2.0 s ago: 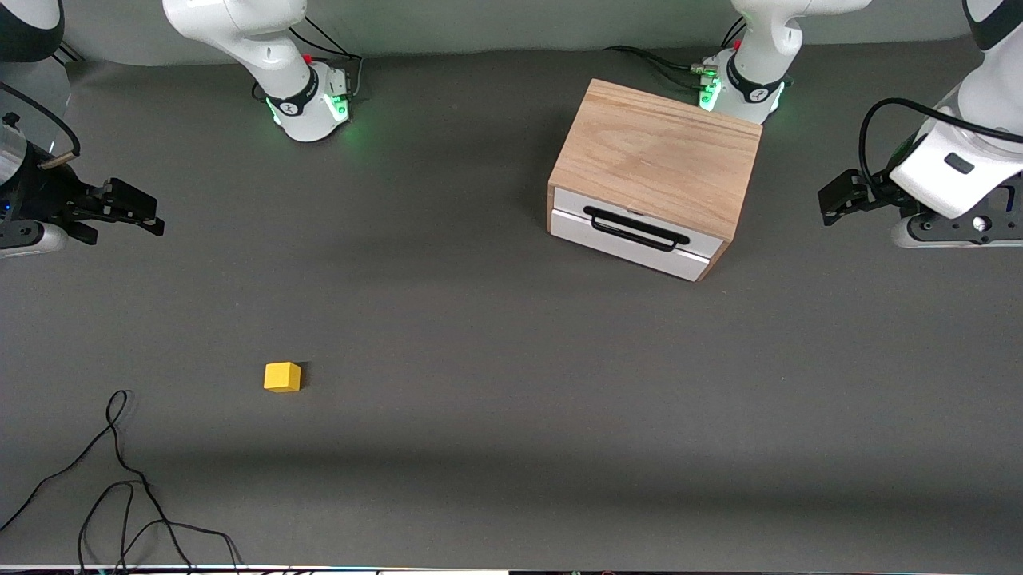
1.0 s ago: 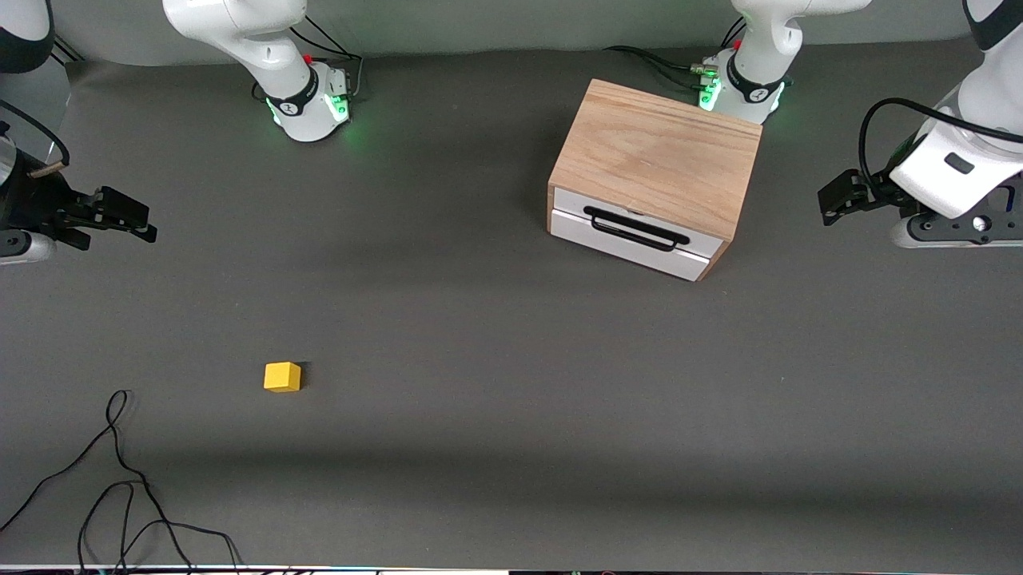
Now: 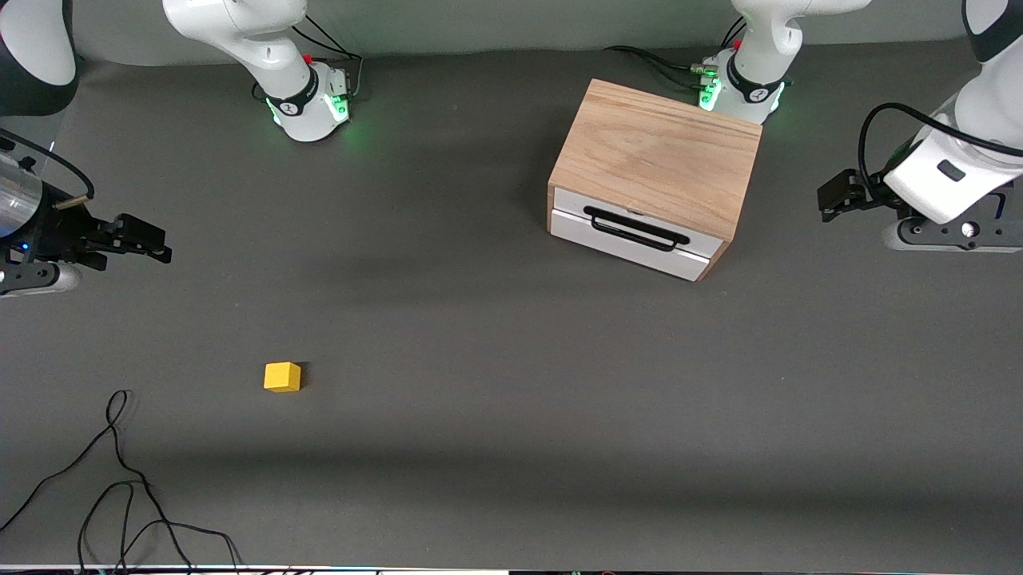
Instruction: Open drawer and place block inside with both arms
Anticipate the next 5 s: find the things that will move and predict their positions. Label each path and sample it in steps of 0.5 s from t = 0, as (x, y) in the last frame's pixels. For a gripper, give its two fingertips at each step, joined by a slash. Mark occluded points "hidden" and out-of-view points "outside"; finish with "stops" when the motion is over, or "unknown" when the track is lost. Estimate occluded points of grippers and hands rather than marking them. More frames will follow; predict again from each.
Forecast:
white-fronted drawer with black handle: (643, 206) (643, 206) (643, 206) (643, 206) (642, 208) (641, 211) (640, 214) (637, 223) (633, 237) (627, 254) (625, 260)
robot's left gripper: (828, 215)/(897, 216) (803, 230)/(864, 220) (705, 263)/(753, 235) (670, 275)/(701, 235) (638, 276)/(660, 237) (632, 273)/(652, 238) (640, 259)/(646, 249) (638, 270)/(641, 265) (633, 285)/(636, 279) (627, 312)/(631, 306) (632, 348)/(651, 316)
robot's right gripper: (108, 264)/(167, 258) (117, 279)/(175, 274) (137, 308)/(193, 302) (140, 312)/(196, 306) (138, 313)/(194, 308) (143, 313)/(199, 307) (142, 314)/(198, 308) (142, 314)/(198, 308) (145, 318)/(201, 312) (155, 331)/(210, 326) (183, 351)/(236, 345)

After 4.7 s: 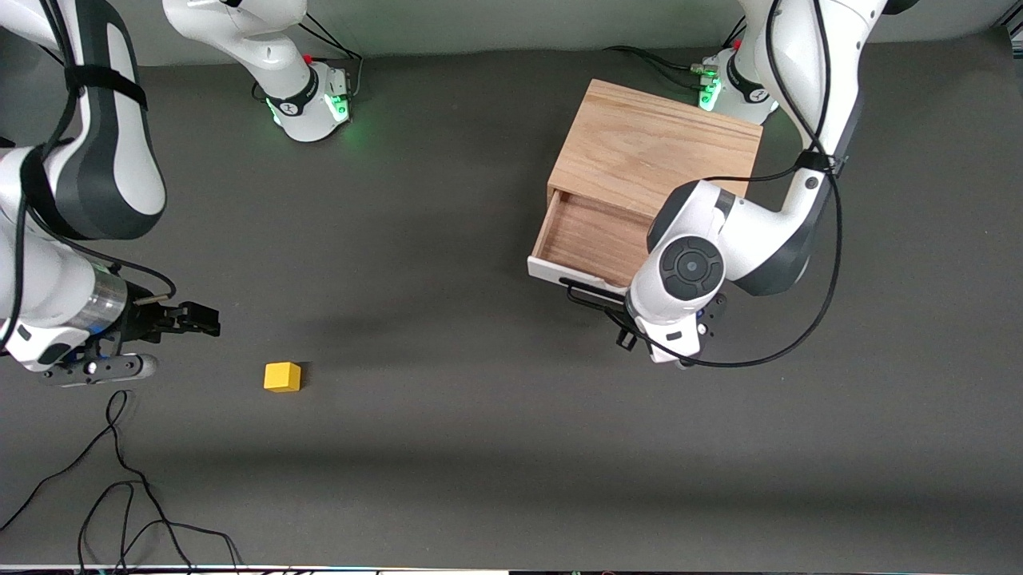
yellow block: (283, 377) (283, 377) (283, 377) (283, 377) (283, 377) (283, 377) (280, 378) (275, 377) (271, 351) (324, 310) (422, 273)
robot's left gripper: (630, 328)/(637, 316) (639, 347)/(667, 306) (733, 272)/(781, 235) (803, 228)/(869, 213) (798, 228)/(867, 221) (800, 228)/(870, 223) (810, 225)/(880, 222) (820, 222)/(891, 221) (820, 220)/(891, 220) (828, 221)/(898, 219) (829, 221)/(899, 219)
robot's right gripper: (162, 337)/(216, 331) (193, 358)/(244, 352) (216, 371)/(264, 366) (237, 380)/(282, 375) (253, 374)/(294, 371) (257, 376)/(297, 374) (266, 378)/(292, 377) (263, 381)/(287, 379) (240, 353)/(266, 353) (310, 308)/(341, 314) (443, 255)/(475, 261)

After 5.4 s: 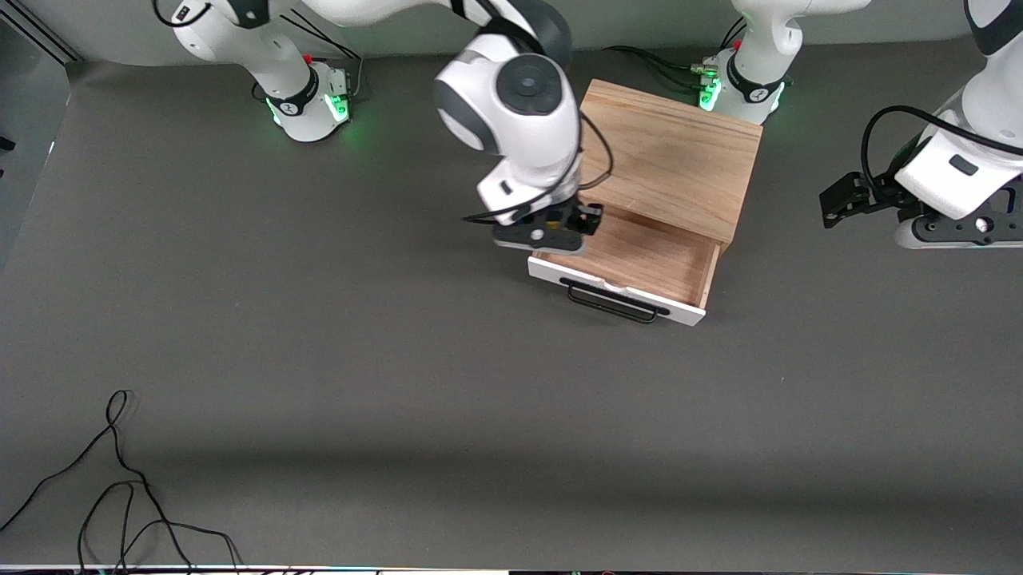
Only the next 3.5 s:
robot's right gripper: (543, 235)/(573, 240) (578, 235)/(605, 240) (582, 234)/(608, 238) (574, 230)/(619, 237) (543, 245)/(596, 253) (316, 298)/(372, 311) (133, 281)/(185, 295) (72, 266)/(130, 268)

